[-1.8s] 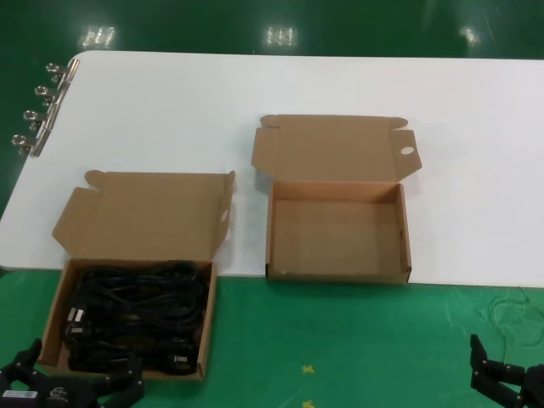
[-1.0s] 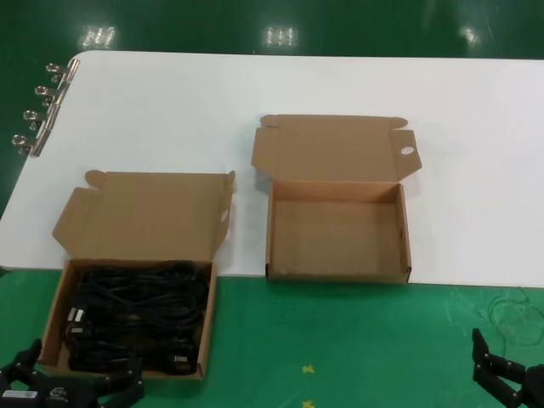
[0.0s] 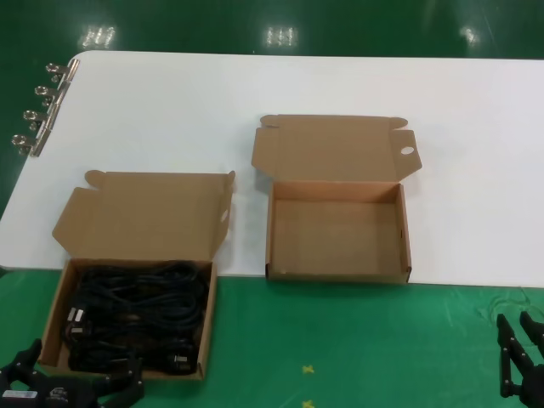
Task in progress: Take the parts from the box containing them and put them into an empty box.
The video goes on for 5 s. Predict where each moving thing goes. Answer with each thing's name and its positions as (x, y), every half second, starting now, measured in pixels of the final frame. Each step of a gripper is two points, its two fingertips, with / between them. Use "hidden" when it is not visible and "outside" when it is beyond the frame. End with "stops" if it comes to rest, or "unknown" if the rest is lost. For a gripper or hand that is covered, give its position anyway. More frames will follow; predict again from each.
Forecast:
bundled black power cord: (136, 303) (136, 303) (136, 303) (136, 303) (136, 303) (136, 303) (136, 303) (138, 301) (139, 298) (186, 272) (245, 241)
robot's left gripper: (45, 344)/(139, 350) (46, 336)/(140, 344) (47, 277)/(132, 328) (115, 297)/(137, 387) (140, 287)/(127, 368) (143, 266)/(129, 342) (141, 266)/(127, 327) (143, 277)/(135, 315) (131, 290)/(128, 305) (137, 282)/(135, 293) (173, 243)/(172, 253)
robot's right gripper: (499, 340)/(525, 339) (503, 339)/(520, 338) (494, 342)/(532, 340) (482, 348)/outside (475, 354)/outside stops

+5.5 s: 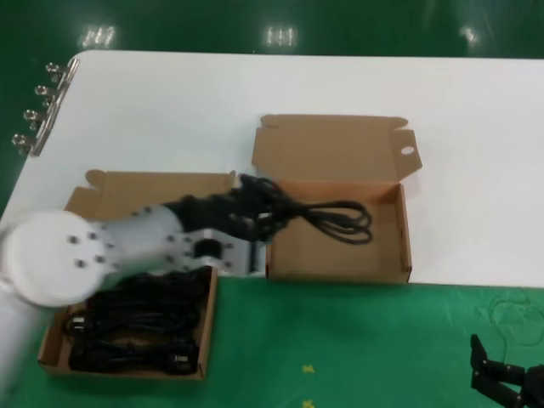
bundled black power cord: (304, 210) (315, 216) (325, 221) (317, 207) (327, 204) (340, 221) (340, 233) stops
robot's left gripper: (297, 210)/(296, 220) (347, 212)/(346, 222) (333, 220)/(331, 229) (300, 197)/(300, 207) (317, 204)/(318, 213) (324, 202)/(325, 212) (326, 191)/(329, 210) (308, 184)/(318, 227) (258, 205)/(286, 265) (202, 237)/(251, 297) (151, 272)/(217, 319)

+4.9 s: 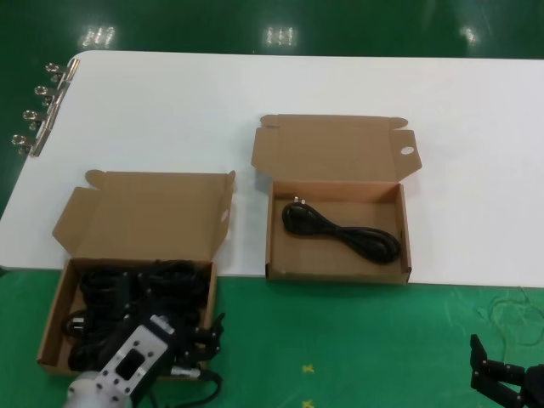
robot's left gripper: (161, 265)/(224, 315) (110, 300)/(187, 333) (60, 334)/(150, 347) (53, 339)/(145, 348) stops

